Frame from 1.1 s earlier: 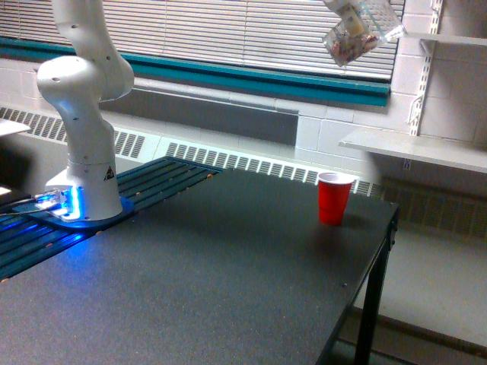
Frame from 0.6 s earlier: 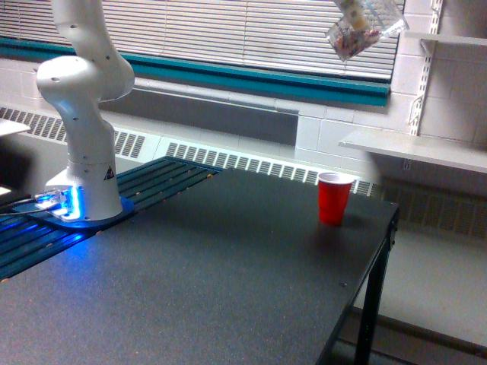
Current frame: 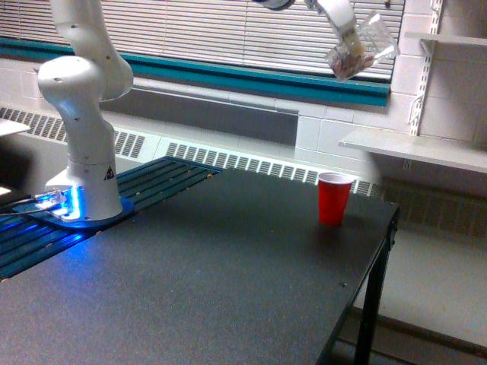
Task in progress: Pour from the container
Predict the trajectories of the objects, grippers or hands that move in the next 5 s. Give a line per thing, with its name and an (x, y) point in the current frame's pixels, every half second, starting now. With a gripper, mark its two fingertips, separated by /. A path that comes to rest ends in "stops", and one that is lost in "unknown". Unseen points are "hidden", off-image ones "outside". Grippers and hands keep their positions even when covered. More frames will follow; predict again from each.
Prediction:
clear plastic cup: (362, 49) (352, 76) (335, 102) (321, 117) (313, 127) (307, 136) (312, 141) (311, 144) (311, 145) (311, 147) (312, 149)
small colorful candies: (351, 64) (339, 90) (322, 113) (309, 127) (301, 135) (295, 143) (301, 147) (301, 148) (300, 149) (302, 151) (304, 153)
gripper: (361, 54)/(361, 54) (351, 81)/(350, 81) (332, 109)/(331, 108) (319, 123)/(318, 122) (309, 133)/(309, 131) (304, 142)/(303, 140) (309, 146)/(309, 144) (309, 148)/(308, 146) (308, 148)/(307, 146) (306, 151)/(306, 149) (309, 153)/(308, 152)

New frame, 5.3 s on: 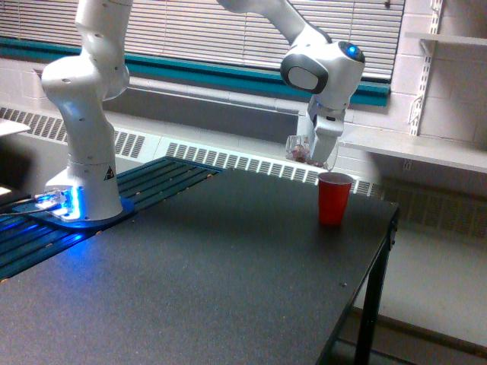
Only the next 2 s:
small colorful candies: (305, 154) (306, 154) (324, 166) hidden hidden

